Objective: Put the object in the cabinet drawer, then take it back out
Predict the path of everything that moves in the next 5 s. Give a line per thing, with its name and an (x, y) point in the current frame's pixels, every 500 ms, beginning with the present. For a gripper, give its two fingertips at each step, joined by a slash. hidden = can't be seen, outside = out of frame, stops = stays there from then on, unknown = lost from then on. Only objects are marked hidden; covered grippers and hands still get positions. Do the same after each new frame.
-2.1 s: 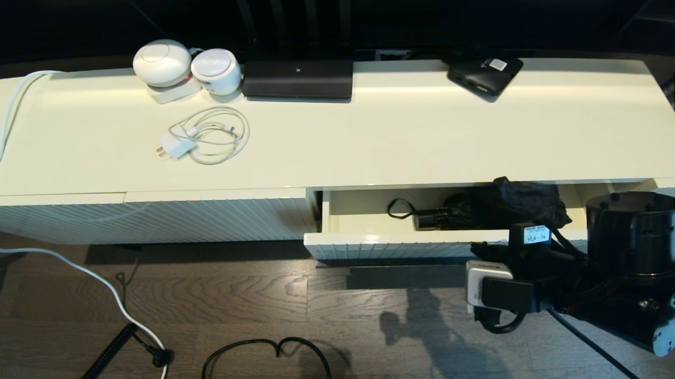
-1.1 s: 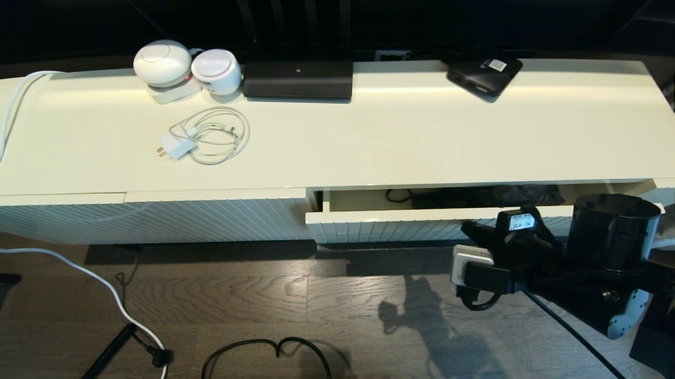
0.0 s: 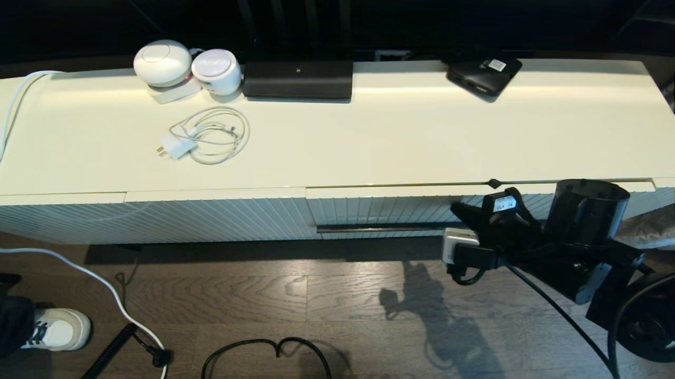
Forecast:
robot's right gripper: (430, 210)/(430, 209) (430, 208)/(430, 207) (450, 208)/(450, 206) (521, 246)/(521, 244) (647, 367)/(647, 365) outside (598, 279)/(599, 277) (496, 248)/(496, 246) (462, 262)/(467, 239) (446, 302)/(449, 254) (442, 304)/(440, 252)

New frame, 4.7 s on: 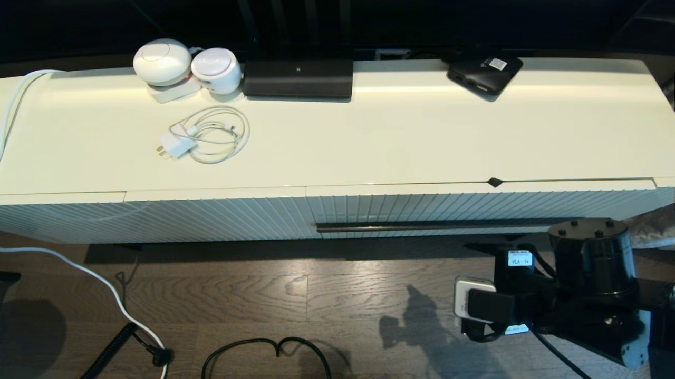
robot's right gripper: (439, 300)/(442, 249) (444, 307)/(441, 255) (443, 304)/(439, 253) (444, 292)/(443, 242) (439, 283)/(440, 236) (432, 278)/(436, 232) (431, 278)/(434, 232) (433, 286)/(435, 239) (436, 296)/(437, 248) (439, 302)/(439, 253) (434, 284)/(439, 234)

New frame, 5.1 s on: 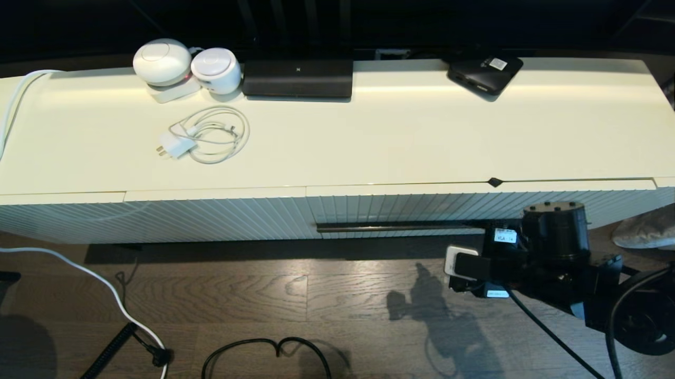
white cabinet drawer: (466, 168) (466, 168) (466, 168) (466, 168) (466, 168) (466, 168) (469, 180) (471, 188) (471, 191) stops
black folded umbrella: hidden hidden hidden hidden hidden hidden (491, 183) (494, 191) (495, 194) stops
robot's right gripper: (433, 278)/(440, 228) (429, 279)/(435, 229) (423, 271)/(429, 224) (422, 272)/(427, 226) (421, 275)/(425, 229) (423, 281)/(426, 235) (426, 296)/(427, 248) (428, 306)/(427, 256) (431, 311)/(429, 268) (443, 290)/(443, 289) (481, 274)/(481, 273)

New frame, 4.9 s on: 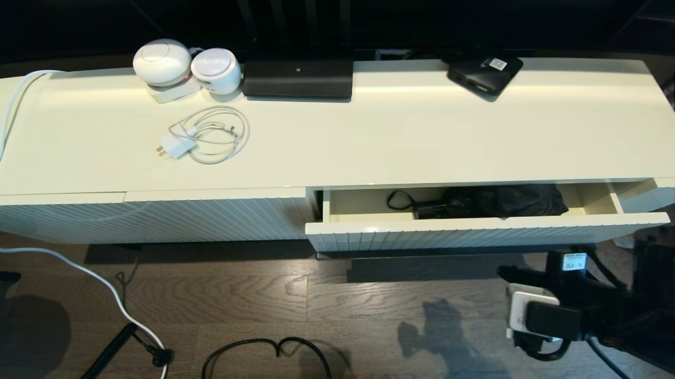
white cabinet drawer: (471, 194) (471, 194) (471, 194) (471, 194) (471, 194) (471, 194) (472, 194) (475, 213) (477, 224) (479, 235) (481, 245)
black folded umbrella: (496, 197) (496, 197) (496, 197) (496, 197) (496, 197) (496, 197) (496, 198) (502, 215) (506, 225) (508, 236) (511, 247)
robot's right gripper: (475, 279)/(475, 278) (510, 232)/(510, 230) (476, 212)/(477, 210) (453, 210)/(453, 209) (450, 210)/(450, 208) (452, 213)/(452, 212) (455, 215)/(455, 214) (468, 240)/(468, 239) (478, 270)/(478, 268) (494, 304)/(493, 303) (501, 314)/(501, 313)

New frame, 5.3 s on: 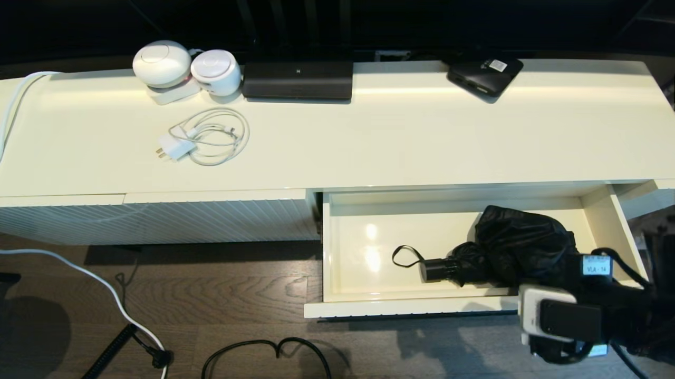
robot's right gripper: (496, 291)/(496, 289) (502, 233)/(503, 232) (506, 220)/(508, 220) (538, 235)/(539, 236) (546, 232)/(547, 234) (493, 230)/(526, 262) (488, 229)/(528, 272) (494, 232)/(539, 281) (486, 240)/(529, 287) (486, 246)/(523, 287) (499, 259)/(505, 266)

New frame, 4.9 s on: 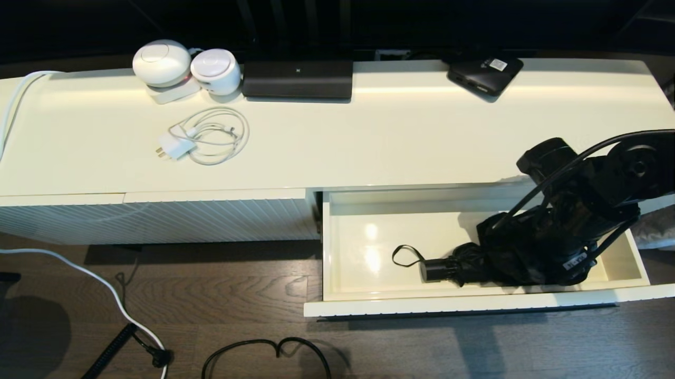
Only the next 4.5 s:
black folded umbrella: (513, 255) (513, 254) (514, 251) (530, 240) (553, 229) (578, 207) (601, 165) (621, 135) (575, 114) (574, 116)
robot's right gripper: (496, 256)/(508, 269) (498, 255)/(503, 260) (510, 253)/(514, 257) (530, 241)/(534, 246) (558, 227)/(562, 232) (586, 203)/(591, 208) (619, 163)/(623, 169) (646, 139)/(650, 144) (585, 115)/(587, 120) (592, 113)/(594, 117)

